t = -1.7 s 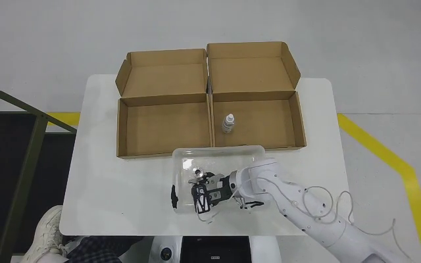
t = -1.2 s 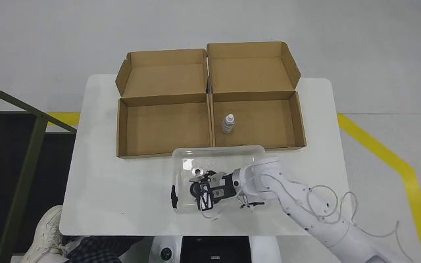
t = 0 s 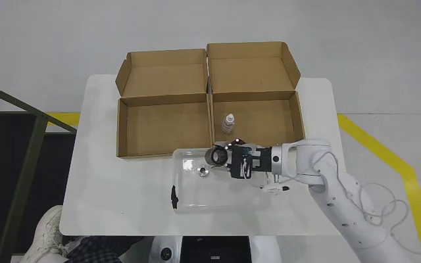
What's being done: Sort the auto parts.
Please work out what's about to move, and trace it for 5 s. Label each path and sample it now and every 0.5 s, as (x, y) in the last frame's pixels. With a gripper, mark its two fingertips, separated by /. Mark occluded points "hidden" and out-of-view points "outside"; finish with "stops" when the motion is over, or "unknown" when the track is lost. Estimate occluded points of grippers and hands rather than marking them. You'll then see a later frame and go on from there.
black cylindrical sleeve: (216, 156) (222, 144) (226, 135) (227, 133) (217, 131) (203, 129) (195, 128) (194, 131) stops
robot's right gripper: (212, 167)/(213, 146) (215, 153)/(219, 132) (222, 143)/(227, 122) (225, 140)/(231, 119) (211, 144)/(215, 124) (196, 137)/(200, 119) (188, 137)/(191, 120) (186, 138)/(189, 122) (185, 139)/(188, 123) (185, 141)/(188, 120) (181, 148)/(183, 117)

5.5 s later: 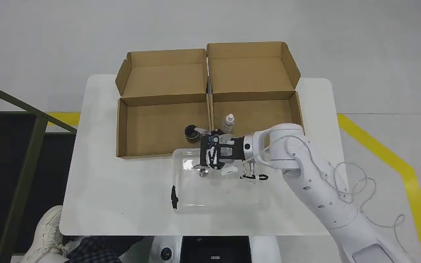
silver metal bushing: (203, 172) (203, 172) (203, 172) hidden hidden (200, 173) (206, 162) (216, 144) (229, 133) (241, 123) (235, 125)
robot's right gripper: (196, 171)/(197, 131) (206, 201)/(203, 157) (207, 202)/(205, 159) (204, 194)/(203, 157) (200, 186)/(200, 162) (198, 180)/(198, 168) (197, 173)/(197, 160) (207, 153)/(210, 138) (223, 136)/(227, 121) (236, 128)/(241, 112) (228, 132)/(233, 117)

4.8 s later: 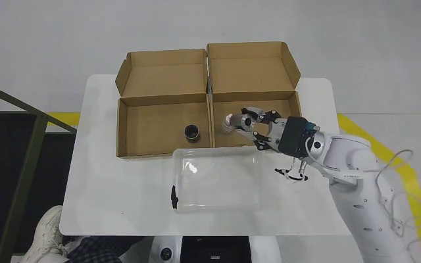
silver metal bushing: (242, 122) (221, 128) (203, 127) (199, 119) (193, 113) hidden hidden hidden hidden hidden (193, 114)
robot's right gripper: (235, 129)/(240, 113) (210, 137)/(214, 122) (194, 136)/(197, 122) (191, 127)/(194, 115) (188, 118)/(191, 107) (188, 115)/(191, 104) (187, 117)/(192, 104) (183, 116)/(188, 102) (182, 118)/(188, 98) (200, 130)/(213, 96) (240, 140)/(265, 102)

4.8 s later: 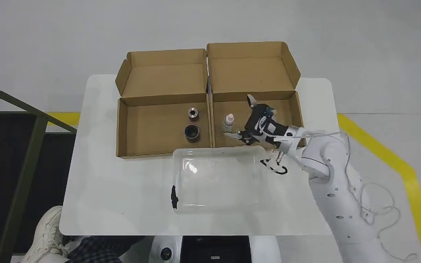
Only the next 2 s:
robot's right gripper: (224, 137)/(245, 98) (260, 145)/(290, 110) (290, 158)/(324, 128) (299, 163)/(334, 132) (299, 163)/(334, 132)

